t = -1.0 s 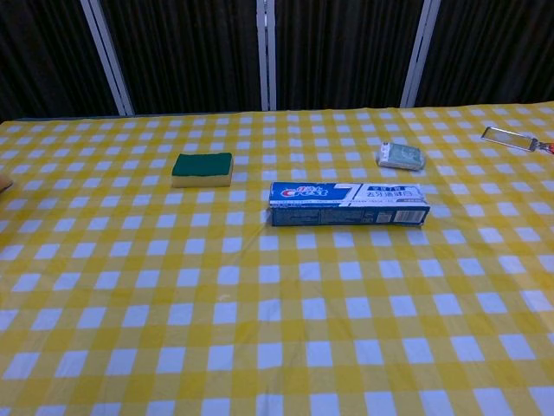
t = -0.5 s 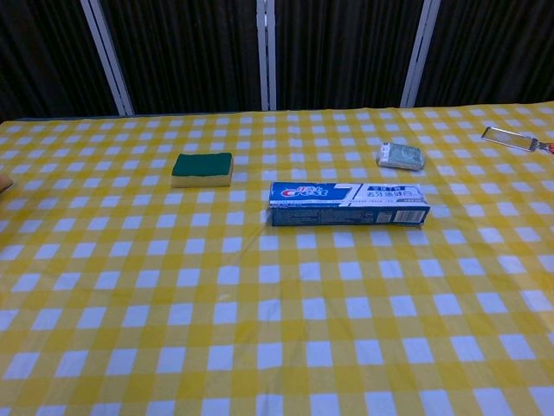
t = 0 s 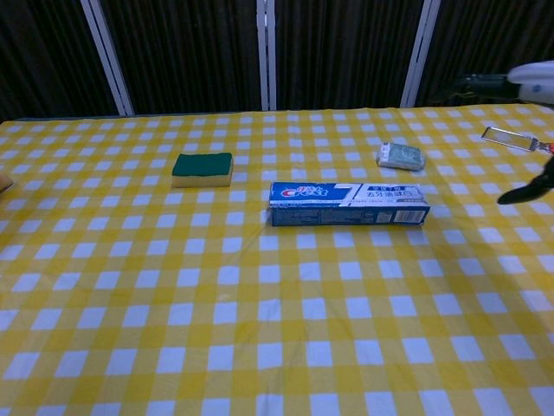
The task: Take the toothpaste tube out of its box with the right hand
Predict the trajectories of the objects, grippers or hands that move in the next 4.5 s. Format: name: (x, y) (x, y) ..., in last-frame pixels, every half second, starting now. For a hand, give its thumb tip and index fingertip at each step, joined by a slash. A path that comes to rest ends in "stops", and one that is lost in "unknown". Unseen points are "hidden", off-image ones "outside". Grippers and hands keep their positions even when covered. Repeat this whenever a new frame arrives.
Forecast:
blue Crest toothpaste box: (348, 205) (348, 205) (352, 202) (348, 173) (302, 80) (311, 20) (334, 0) (348, 31) (391, 125) (394, 180)
blue and white toothpaste tube: hidden hidden hidden hidden hidden hidden (370, 205) (419, 241) (412, 234) (412, 234)
right robot hand: (499, 201)/(430, 99) (348, 218)/(299, 149) (353, 217)/(319, 173) (349, 189)/(319, 152) (303, 99)/(293, 43) (299, 19)/(306, 0) outside (348, 46)/(357, 3) (386, 143)/(361, 97) (437, 145)/(391, 61)

